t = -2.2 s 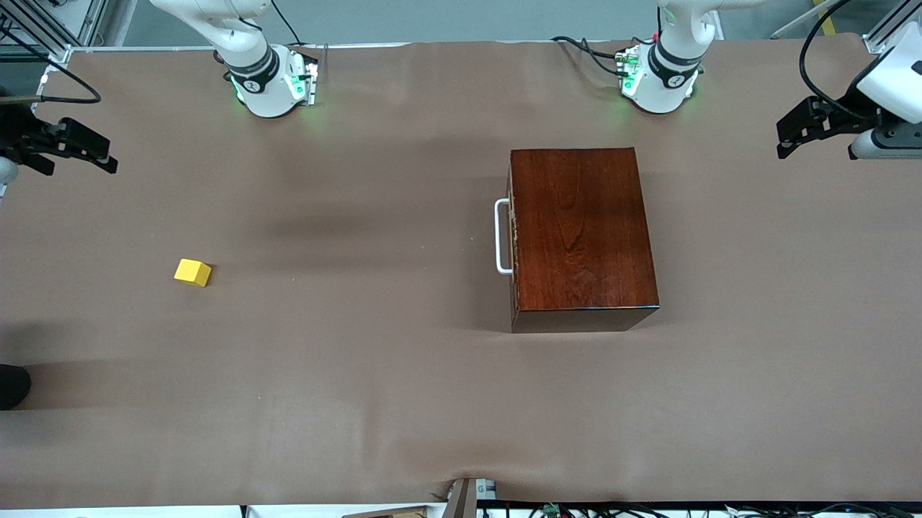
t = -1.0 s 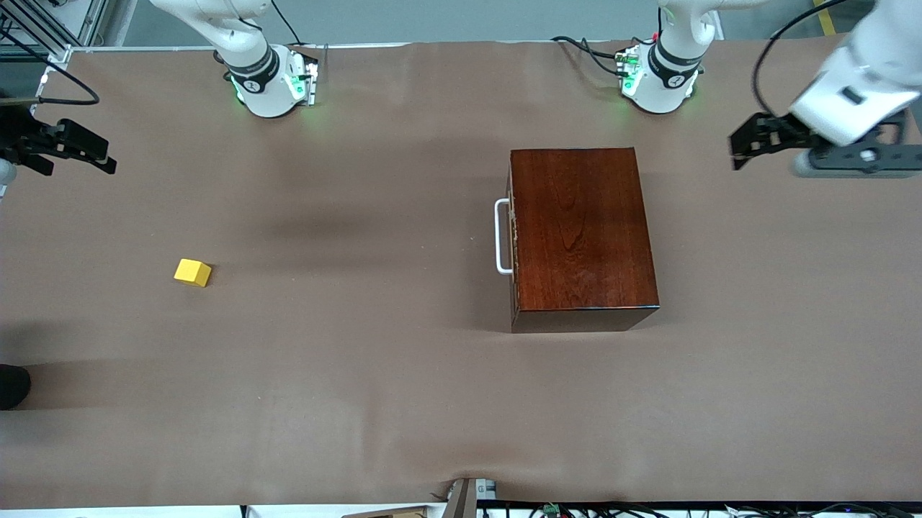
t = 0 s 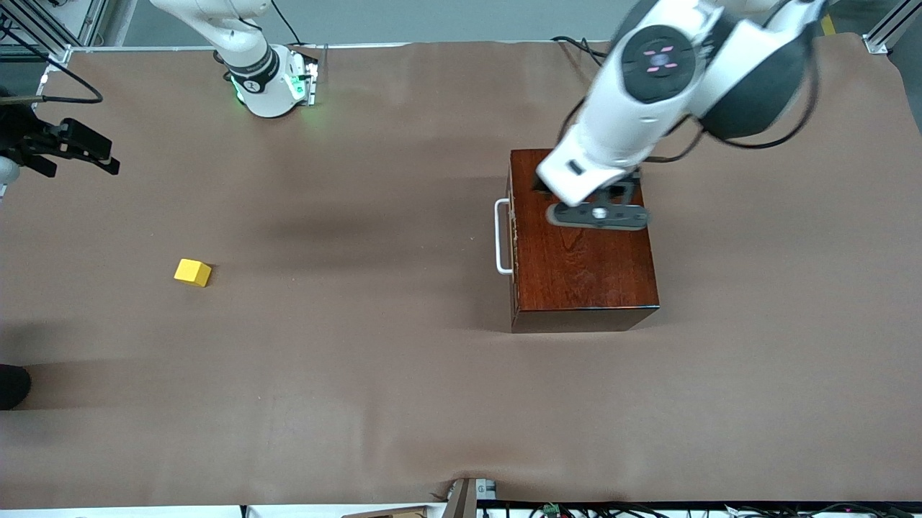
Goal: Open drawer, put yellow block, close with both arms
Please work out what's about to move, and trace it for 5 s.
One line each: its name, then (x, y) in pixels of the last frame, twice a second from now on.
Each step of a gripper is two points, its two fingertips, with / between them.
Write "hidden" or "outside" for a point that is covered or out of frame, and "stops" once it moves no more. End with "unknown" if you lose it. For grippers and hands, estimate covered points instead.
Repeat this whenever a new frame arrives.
wooden drawer with white handle: (566, 239) (566, 239) (566, 239) (566, 239) (566, 239) (566, 239) (565, 239) (557, 239) (545, 239) (527, 239) (514, 240)
robot's left gripper: (549, 195)/(602, 199) (484, 205)/(534, 206) (443, 219)/(486, 213) (452, 232)/(492, 227) (464, 233)/(503, 227) (467, 235)/(504, 229) (461, 235)/(498, 228) (452, 234)/(490, 226) (440, 233)/(478, 224) (422, 233)/(461, 223) (410, 235)/(449, 224)
robot's right gripper: (57, 171)/(115, 169) (58, 173)/(116, 170) (56, 175)/(113, 174) (57, 174)/(115, 173) (57, 173)/(114, 171) (55, 172)/(112, 171) (55, 172)/(112, 171) (52, 179)/(110, 178) (80, 204)/(133, 202) (94, 238)/(142, 239) (109, 265)/(152, 268)

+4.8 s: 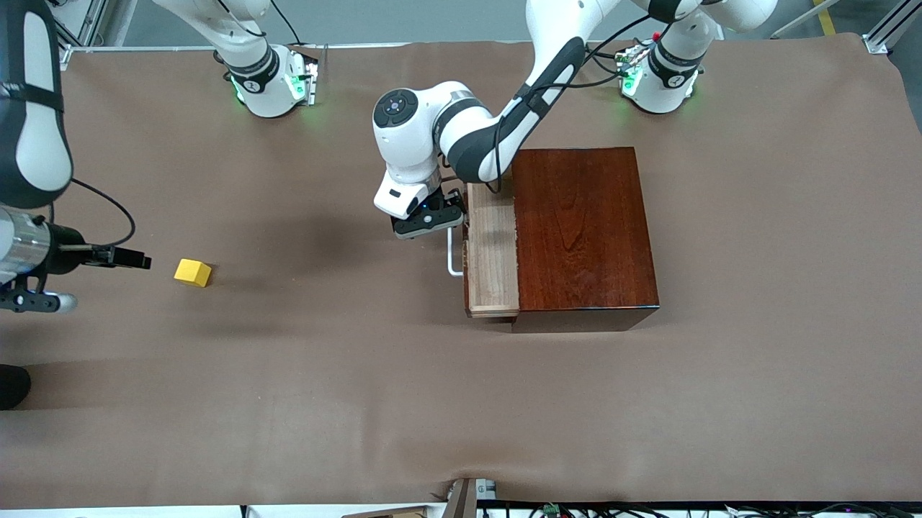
yellow block: (193, 272) (193, 272) (193, 272) (193, 272) (192, 272) (189, 269) (184, 264) (181, 259) (195, 253) (259, 244) (316, 231)
wooden drawer with white handle: (519, 240) (507, 240) (499, 240) (492, 240) stops
robot's left gripper: (413, 234)/(452, 224) (402, 235)/(440, 223) (389, 235)/(427, 223) (384, 235)/(422, 223) (383, 236)/(421, 224) (381, 234)/(421, 224) (375, 229)/(417, 227) (416, 213)/(465, 210) (522, 194)/(580, 183) (606, 196)/(667, 182) (696, 197)/(760, 185)
robot's right gripper: (101, 260)/(146, 263) (128, 270)/(168, 274) (149, 270)/(186, 274) (159, 272)/(196, 275) (170, 267)/(202, 271) (177, 267)/(196, 269) (176, 259)/(197, 261) (165, 252)/(186, 254) (178, 246)/(200, 249) (249, 233)/(272, 243) (308, 216)/(328, 231)

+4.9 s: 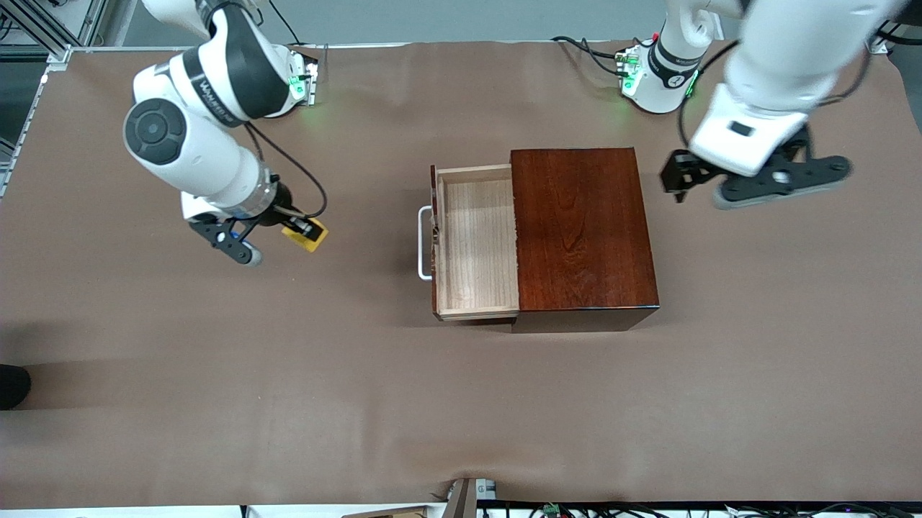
yellow block: (304, 233) (360, 224) (400, 224) (441, 224) (469, 225) stops
robot's left gripper: (680, 198)/(744, 185) (739, 196)/(802, 184) (762, 185)/(825, 179) (772, 171)/(837, 170) (777, 171)/(842, 171) (789, 170)/(855, 171) (788, 171)/(854, 171) (786, 170)/(852, 171) (786, 168)/(852, 169) (768, 165)/(834, 168) (667, 163)/(728, 167)
robot's right gripper: (296, 220)/(317, 234) (354, 211)/(371, 230) (408, 206)/(421, 227) (449, 207)/(456, 230) (469, 217)/(475, 239) (470, 216)/(476, 242) (461, 213)/(470, 254) (405, 222)/(419, 268) (320, 214)/(348, 256) (216, 209)/(257, 239) (150, 188)/(201, 202)

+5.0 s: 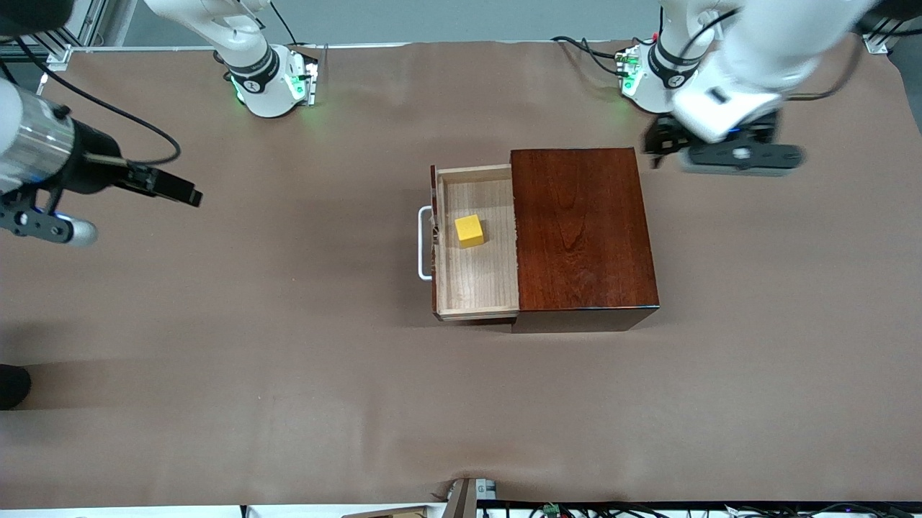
yellow block: (468, 230) (468, 230) (468, 230) (468, 230) (468, 230) (468, 230) (468, 230) (469, 230) (479, 230) (488, 229) (498, 229)
wooden drawer with white handle: (490, 242) (490, 242) (490, 242) (490, 242) (490, 242) (490, 242) (490, 242) (491, 242) (500, 241) (508, 241) (518, 240)
robot's left gripper: (658, 164)/(719, 167) (534, 183)/(587, 179) (423, 209)/(469, 197) (380, 234)/(418, 216) (379, 247)/(408, 224) (382, 248)/(409, 223) (385, 249)/(410, 224) (388, 250)/(412, 224) (392, 249)/(415, 221) (404, 250)/(425, 220) (418, 253)/(438, 221)
robot's right gripper: (146, 187)/(198, 199) (90, 179)/(147, 172) (74, 178)/(131, 164) (77, 166)/(133, 151) (60, 166)/(119, 152) stops

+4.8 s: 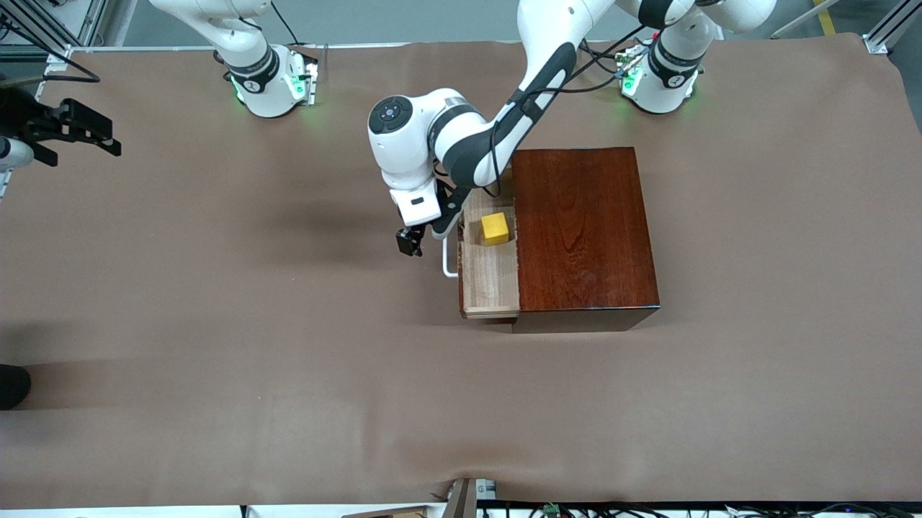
yellow block: (494, 229) (505, 229) (514, 229) hidden hidden hidden hidden hidden hidden hidden hidden
wooden drawer with white handle: (514, 240) (525, 240) (536, 240) (557, 239) (565, 239) stops
robot's left gripper: (418, 253)/(437, 222) (427, 253)/(446, 221) (442, 254)/(459, 221) (471, 256)/(485, 220) (479, 256)/(492, 219) (476, 255)/(492, 220) (473, 254)/(499, 220) (504, 263)/(534, 227) (574, 263)/(611, 228) (647, 239)/(696, 214) (730, 206)/(790, 195)

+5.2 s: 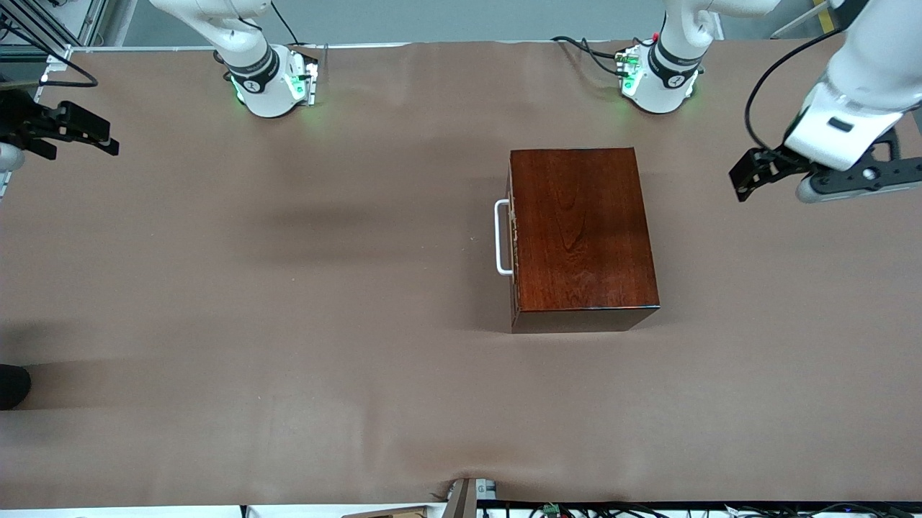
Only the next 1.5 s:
robot's left gripper: (742, 197)/(803, 188) (747, 181)/(810, 176) (762, 178)/(826, 174) (754, 175)/(817, 172)

